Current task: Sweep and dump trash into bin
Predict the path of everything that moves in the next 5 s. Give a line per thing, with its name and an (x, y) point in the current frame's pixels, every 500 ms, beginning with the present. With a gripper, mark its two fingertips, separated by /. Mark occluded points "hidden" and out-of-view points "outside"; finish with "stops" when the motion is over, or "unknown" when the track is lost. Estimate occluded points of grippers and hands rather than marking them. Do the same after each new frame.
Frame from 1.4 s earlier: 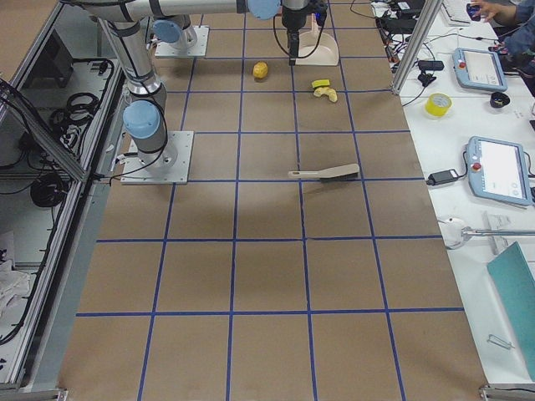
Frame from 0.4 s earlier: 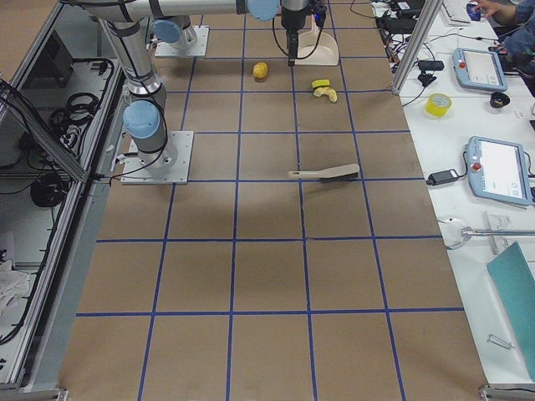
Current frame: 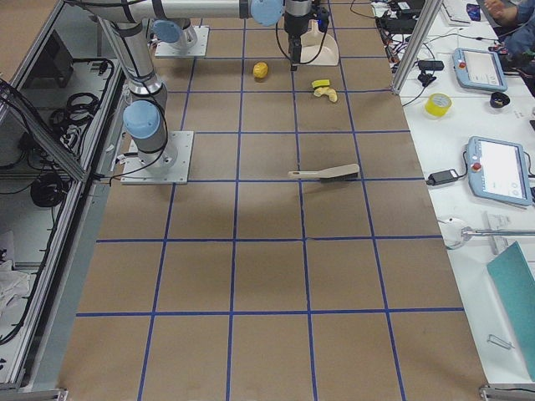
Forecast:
beige hand brush: (331, 174) (331, 174) (331, 174) (331, 174) (331, 174) (334, 165) (337, 151) (331, 118) (325, 96) (318, 87) (315, 77)
yellow sponge: (321, 84) (321, 84) (321, 84) (321, 84) (321, 84) hidden hidden hidden (320, 81) (318, 76) (315, 68)
robot's left gripper: outside/(284, 1) outside outside outside/(298, 4) (310, 1)/(299, 8) (319, 2)/(304, 8) (323, 5)/(307, 9) (329, 14)/(311, 16) (329, 22)/(312, 22) (325, 26)/(309, 26) (322, 28)/(306, 28)
robot's right gripper: (291, 53)/(292, 68) (303, 78)/(308, 95) (310, 121)/(320, 140) (304, 161)/(313, 179) (300, 170)/(307, 185) (302, 176)/(304, 182) (310, 155)/(312, 160) (308, 112)/(309, 116) (296, 92)/(296, 96) (291, 83)/(291, 87) (290, 69)/(289, 73)

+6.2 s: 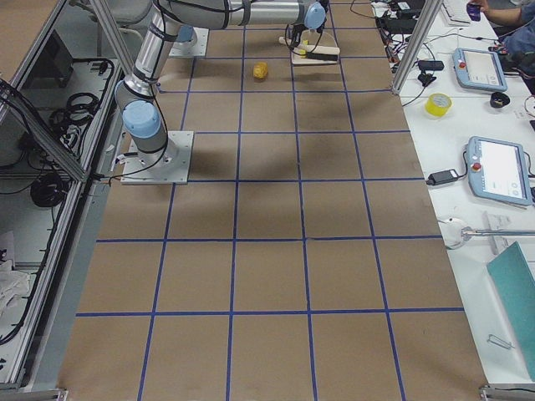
beige hand brush: (316, 52) (302, 58) (288, 64) (276, 68) (270, 68) (265, 67) (263, 65) (263, 63) (264, 61) (267, 59) (270, 57)
beige dustpan: (315, 46) (299, 46) (283, 46) (270, 46) stops
yellow sponge: (304, 44) (290, 46) (276, 47) (264, 49) (262, 49) (260, 49) (260, 49) (259, 49) (259, 48) (261, 45) (262, 41)
pale croissant-shaped piece: (308, 51) (297, 52) (285, 52) (275, 53) (273, 53) (272, 54) (271, 54) (271, 54) (271, 53) (273, 50) (275, 48)
orange-yellow lump: (260, 70) (260, 70) (260, 70) (260, 70) (260, 69) (259, 68) (261, 64) (263, 59) (265, 54) (266, 51) (266, 48)
robot's left gripper: (315, 29)/(309, 29) (301, 26)/(296, 26) (284, 23)/(278, 23) (274, 26)/(268, 25) stops
robot's right gripper: (292, 42)/(291, 46) (287, 52)/(287, 55) (266, 61)/(266, 64) (248, 61)/(248, 64) (245, 59)/(245, 62) (242, 58)/(241, 61) (238, 58)/(237, 61) (237, 58)/(236, 61) (242, 49)/(240, 53) (245, 38)/(244, 43) (245, 48)/(244, 52)

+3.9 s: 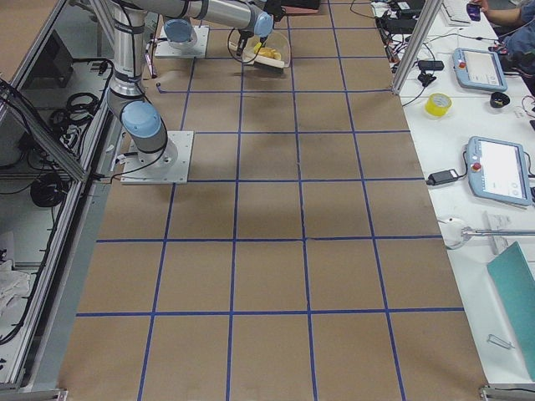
beige hand brush: (263, 61) (266, 59) (269, 57) (282, 60) (299, 69) (305, 78) (315, 96) (327, 118) (329, 143) (330, 161) (329, 166)
beige dustpan: (267, 46) (267, 46) (267, 46) (267, 46) (268, 40) (271, 21) hidden hidden hidden hidden hidden
robot's left gripper: (273, 28)/(267, 27) (273, 28)/(267, 27) (273, 28)/(267, 27) (273, 29)/(267, 28) (275, 28)/(269, 28) (280, 12)/(274, 12) outside outside outside outside outside
robot's right gripper: (240, 51)/(239, 54) (245, 38)/(244, 43) (244, 47)/(243, 51) (258, 53)/(257, 57) (274, 64)/(273, 68) (277, 72)/(277, 77) (287, 88)/(287, 93) (299, 114)/(299, 119) (302, 144)/(303, 149) (301, 159)/(301, 164) (299, 164)/(300, 169)

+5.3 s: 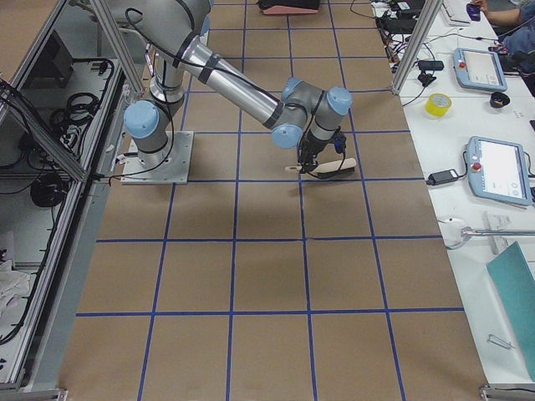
beige dustpan: hidden hidden hidden hidden (309, 4) (310, 14) (311, 23) (313, 31) (314, 38) (316, 41) (317, 45)
robot's left gripper: outside outside outside outside outside outside (316, 9)/(310, 8) (318, 14)/(312, 14) (318, 21)/(312, 20) (320, 23)/(314, 23) (322, 26)/(316, 26)
robot's right gripper: (299, 165)/(300, 171) (303, 154)/(306, 173) (306, 148)/(309, 167) (302, 151)/(310, 169) (300, 156)/(309, 173) (294, 170)/(303, 186) (295, 178)/(297, 182) (294, 173)/(294, 174) (295, 164)/(295, 166) (289, 165)/(289, 167) (287, 166)/(287, 169)

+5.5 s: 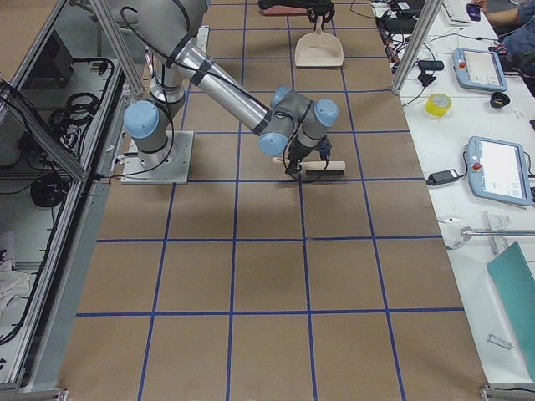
robot's left gripper: (321, 30)/(315, 30) (320, 32)/(314, 32) (322, 30)/(311, 30) (319, 21)/(306, 21) (311, 6)/(298, 9) outside outside outside stops
robot's right gripper: (286, 164)/(287, 173) (294, 154)/(293, 170) (297, 123)/(297, 144) (288, 82)/(288, 102) (290, 47)/(288, 67) stops

